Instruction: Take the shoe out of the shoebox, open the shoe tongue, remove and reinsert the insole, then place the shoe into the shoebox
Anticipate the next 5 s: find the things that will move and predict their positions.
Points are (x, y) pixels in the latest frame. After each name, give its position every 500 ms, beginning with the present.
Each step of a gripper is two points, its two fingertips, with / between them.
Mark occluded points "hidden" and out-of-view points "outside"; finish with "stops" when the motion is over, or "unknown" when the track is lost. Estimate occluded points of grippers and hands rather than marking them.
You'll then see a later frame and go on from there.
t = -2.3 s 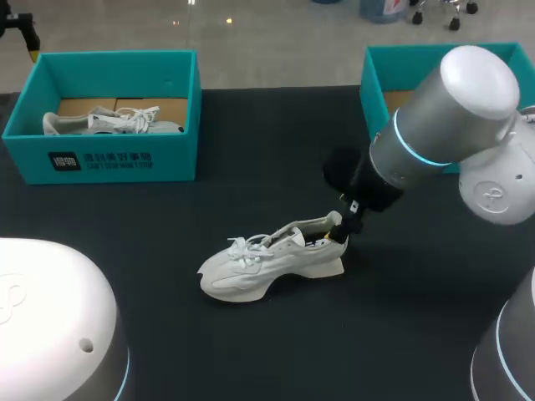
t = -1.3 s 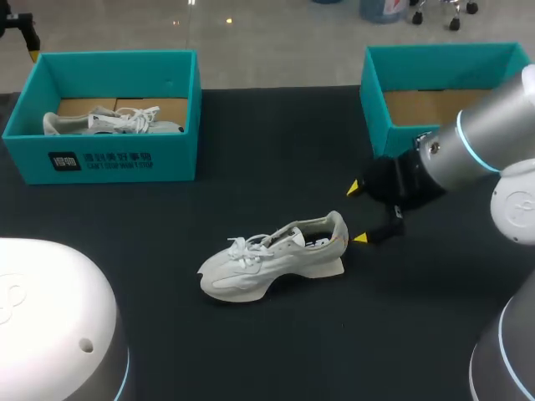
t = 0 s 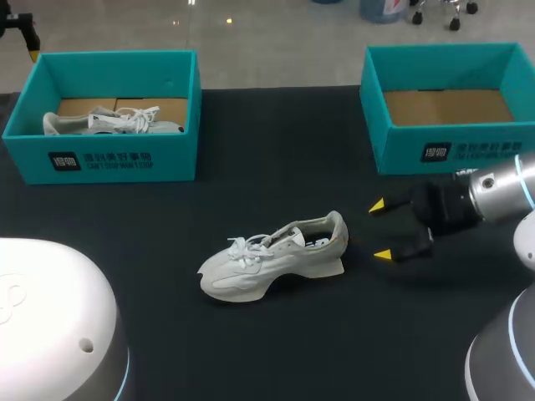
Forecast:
white sneaker: (273, 258) (273, 258) (273, 258) (273, 258) (273, 258) (273, 258) (272, 258) (275, 254) (283, 251) (288, 254) (288, 254)
blue and black insole: (277, 257) (277, 257) (277, 257) (277, 257) (277, 257) (277, 257) (276, 257) (279, 253) (286, 250) (290, 252) (290, 252)
robot's right gripper: (376, 255)/(372, 217) (376, 255)/(371, 216) (363, 255)/(355, 216) (350, 254)/(339, 217) (340, 259)/(327, 222) (332, 263)/(318, 227) (326, 265)/(315, 230) (326, 261)/(320, 231) (337, 264)/(335, 233) (339, 269)/(338, 239) (339, 269)/(337, 239)

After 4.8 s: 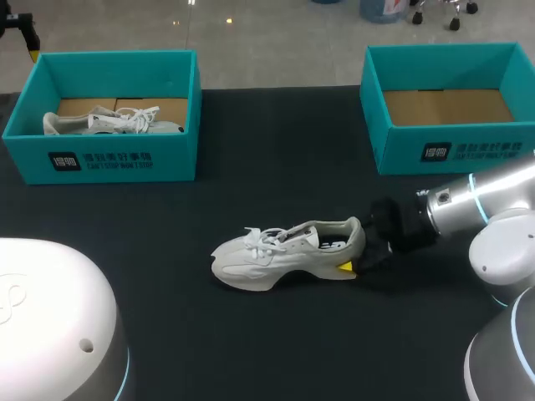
robot's left gripper: (31, 60)/outside (40, 62)/outside (72, 57)/(31, 70) (86, 60)/(51, 77) (105, 54)/(85, 78) (119, 72)/(122, 99) (113, 75)/(136, 94) (137, 84)/(173, 98) (155, 99)/(198, 109) (195, 120)/(237, 132) (207, 128)/(248, 142)

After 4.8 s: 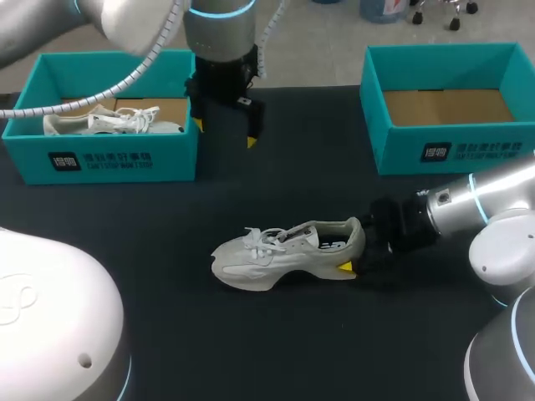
robot's left gripper: (206, 129)/(247, 143) (208, 129)/(250, 142) (240, 151)/(283, 164) (264, 189)/(308, 200) (281, 211)/(323, 222) (290, 220)/(329, 232) (278, 229)/(318, 241) (268, 233)/(312, 240) (264, 239)/(302, 241) (275, 242)/(279, 242) (254, 236)/(256, 236)

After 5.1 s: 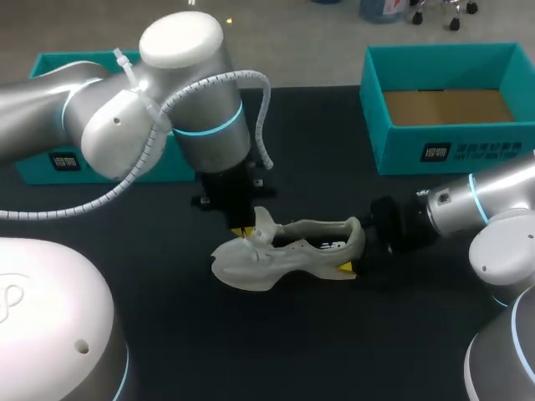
robot's left gripper: (246, 235)/(248, 234) (224, 243)/(226, 243) (220, 250)/(221, 250) (222, 258)/(229, 258) (211, 241)/(253, 239) (223, 213)/(265, 222) (242, 202)/(274, 225) (286, 194)/(296, 219) (314, 220)/(314, 222) (318, 238)/(318, 238) (326, 237)/(326, 238)

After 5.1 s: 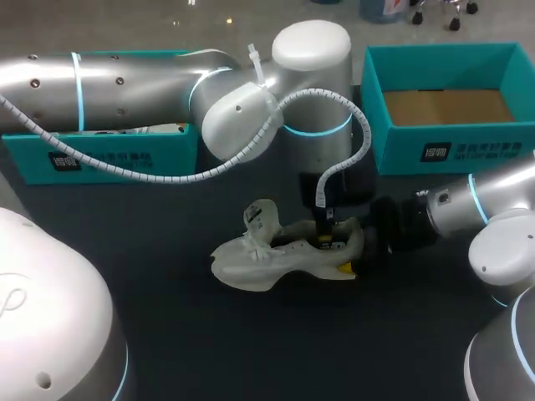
blue and black insole: (290, 252) (290, 252) (290, 252) (290, 252) (290, 252) (290, 252) (290, 251) (292, 247) (295, 241) (301, 235) (307, 233)
robot's left gripper: (325, 239)/(325, 239) (320, 251)/(320, 251) (316, 257)/(316, 257) (314, 257)/(314, 265) (312, 259)/(313, 267) (313, 262)/(313, 263) (311, 252)/(311, 253) (305, 243)/(306, 244) (300, 236)/(301, 237) (311, 221)/(312, 222) (319, 215)/(321, 230)

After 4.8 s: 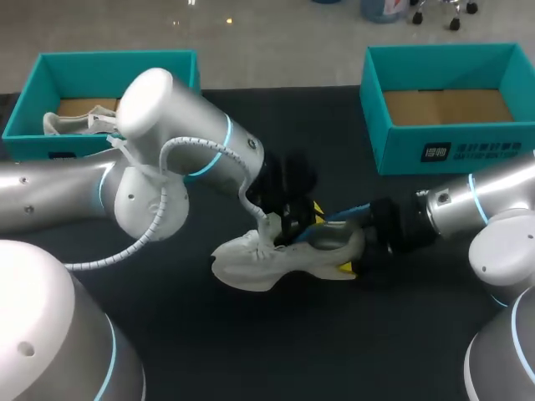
blue and black insole: (307, 232) (307, 233) (307, 233) (309, 231) (319, 222) (332, 204) (342, 190) (339, 184) (333, 170) (337, 147) (342, 133)
robot's left gripper: (319, 220)/(319, 223) (315, 215)/(318, 234) (317, 221)/(319, 235) (318, 230)/(318, 232) (327, 219)/(327, 221) (343, 190)/(344, 192) (352, 178)/(352, 180) (352, 174)/(352, 176) (341, 150)/(341, 152) (347, 133)/(348, 135) (346, 118)/(346, 120)

